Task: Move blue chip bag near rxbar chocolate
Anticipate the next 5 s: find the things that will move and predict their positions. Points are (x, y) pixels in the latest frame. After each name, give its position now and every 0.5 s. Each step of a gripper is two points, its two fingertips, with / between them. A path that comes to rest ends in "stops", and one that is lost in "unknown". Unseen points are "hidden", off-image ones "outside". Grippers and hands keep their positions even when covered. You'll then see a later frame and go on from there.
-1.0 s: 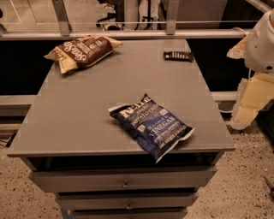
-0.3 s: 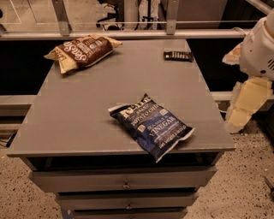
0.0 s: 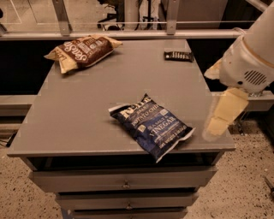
blue chip bag: (151, 127) (151, 127) (151, 127) (156, 124) (160, 120) (168, 114) (183, 102) (184, 99) (185, 89) (187, 68) (187, 51)
robot gripper with yellow fingers: (208, 138)/(205, 75) (176, 150)/(180, 93) (160, 153)/(167, 105) (166, 138)/(171, 107) (172, 124)/(174, 108) (180, 108)/(180, 103) (193, 92)/(193, 87) (193, 89)/(193, 85) (194, 80)/(193, 76) (193, 59)/(192, 55) (192, 43)/(191, 39)

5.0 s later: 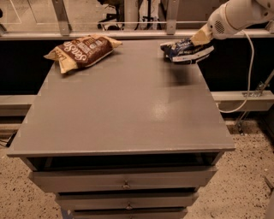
blue chip bag: (187, 51) (184, 40) (181, 33) (172, 36) (164, 39) (159, 42) (158, 46) stops
robot gripper with yellow fingers: (192, 43)/(191, 39) (189, 31)/(187, 27) (185, 25)/(184, 21) (176, 28)/(176, 26) (166, 32)/(169, 30) (159, 36)/(163, 35) (158, 41)/(163, 40) (150, 40)/(176, 40) (143, 40)/(189, 40) (158, 41)/(203, 40) (181, 46)/(219, 44)

